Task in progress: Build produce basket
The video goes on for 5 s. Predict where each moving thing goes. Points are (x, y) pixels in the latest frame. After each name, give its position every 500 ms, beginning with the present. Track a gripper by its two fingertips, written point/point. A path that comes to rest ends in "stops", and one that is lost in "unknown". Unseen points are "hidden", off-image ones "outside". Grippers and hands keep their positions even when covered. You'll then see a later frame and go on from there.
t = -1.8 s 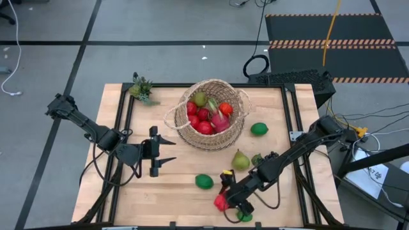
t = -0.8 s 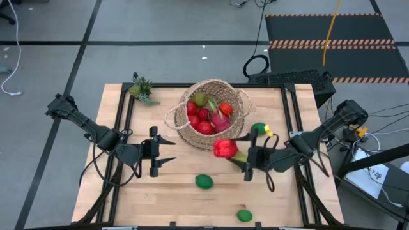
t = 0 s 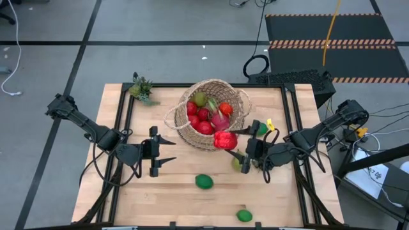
red bell pepper: (226, 140) (225, 140) (225, 139) (226, 139) (226, 140) (226, 140) (225, 140) (224, 140) (223, 137) (223, 136) (222, 124)
robot's right gripper: (225, 149)/(229, 132) (225, 148)/(228, 132) (226, 147)/(227, 133) (226, 148)/(228, 133) (226, 149)/(228, 133) (226, 149)/(228, 133) (226, 149)/(229, 132) (224, 148)/(229, 132) (222, 144)/(228, 129) (223, 144)/(228, 128) (222, 141)/(228, 126)

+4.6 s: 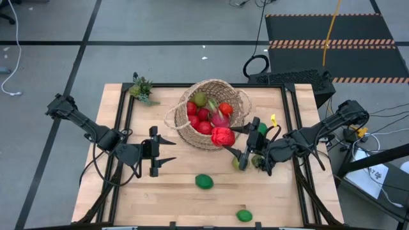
red bell pepper: (223, 136) (222, 122) (220, 107) (216, 99) (209, 99) (208, 98) (207, 94) hidden hidden hidden (217, 97)
robot's right gripper: (223, 144)/(228, 128) (221, 137)/(228, 123) (216, 111)/(224, 98) (213, 104)/(219, 91) (207, 106)/(211, 92) (205, 103)/(208, 90) (205, 99)/(207, 86) (207, 95)/(211, 79) (203, 109)/(208, 91) (210, 140)/(215, 119) (217, 171)/(220, 150)

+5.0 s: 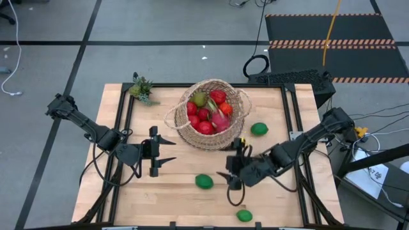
robot's left gripper: (176, 145)/(176, 158) (176, 145)/(176, 158) (176, 145)/(176, 158) (176, 145)/(177, 158) (179, 145)/(179, 159) (185, 161)/(184, 165) (194, 177)/(193, 179) (204, 178)/(201, 191) (205, 172)/(203, 188) (206, 176)/(204, 189) (202, 174)/(198, 189)
robot's right gripper: (217, 171)/(220, 150) (216, 181)/(216, 160) (215, 182)/(216, 163) (214, 177)/(216, 158) (215, 180)/(216, 161) (216, 183)/(217, 163) (220, 185)/(220, 165) stops

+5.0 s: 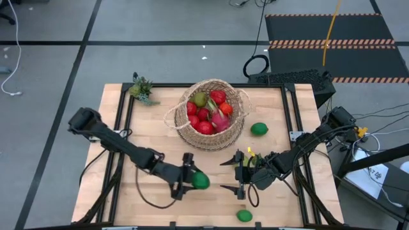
green lime: (200, 181) (185, 162) (172, 147) (170, 146) stops
robot's left gripper: (202, 174)/(198, 189) (190, 157)/(187, 174) (174, 135)/(173, 154) (172, 134)/(172, 153) (172, 136)/(172, 151) (172, 137)/(172, 149) (172, 137)/(172, 150) (172, 134)/(172, 152) stops
robot's right gripper: (220, 185)/(220, 165) (218, 180)/(219, 159) (227, 157)/(230, 136) (227, 159)/(230, 138) (227, 159)/(230, 138) (227, 159)/(230, 138) (227, 159)/(230, 138) (227, 159)/(230, 138) (227, 159)/(230, 138) (227, 156)/(229, 142) (228, 152)/(229, 145)

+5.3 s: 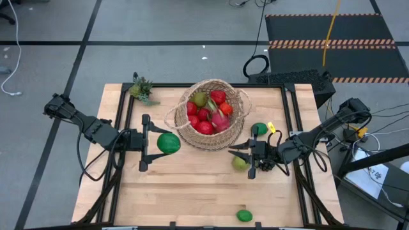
green lime: (169, 143) (180, 121) (198, 103) (208, 101) (202, 105) (193, 110) (190, 110) stops
robot's left gripper: (173, 134)/(172, 153) (180, 113)/(183, 131) (196, 96)/(201, 111) (204, 94)/(210, 107) (207, 98)/(210, 112) (203, 90)/(209, 107) (197, 96)/(202, 113) (175, 118)/(175, 130) (165, 117)/(166, 126) stops
robot's right gripper: (228, 150)/(228, 147) (229, 152)/(229, 151) (229, 152)/(229, 152) (229, 152)/(229, 152) (229, 152)/(229, 152) (229, 152)/(229, 152) (229, 152)/(229, 152) (231, 152)/(231, 152) (234, 154)/(235, 150) (247, 135)/(251, 130) (249, 138)/(254, 128)

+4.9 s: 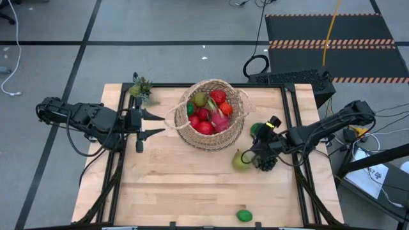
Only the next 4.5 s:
green pear: (240, 161) (240, 161) (233, 169) (231, 168) (228, 167) (228, 167) (224, 167) (227, 167) (227, 167) (225, 171)
robot's left gripper: (165, 120)/(166, 129) (165, 120)/(166, 129) (166, 120)/(166, 129) (166, 120)/(166, 129) (166, 119)/(166, 129) (172, 121)/(173, 131) (183, 150)/(182, 159) (196, 178)/(194, 186) (211, 163)/(210, 177) (215, 162)/(215, 175)
robot's right gripper: (250, 133)/(256, 124) (243, 162)/(246, 152) (242, 176)/(243, 167) (239, 168)/(239, 157) (231, 174)/(230, 163) (227, 170)/(227, 158) (220, 182)/(223, 166) (222, 183)/(226, 165) (230, 179)/(235, 162) (228, 185)/(231, 170)

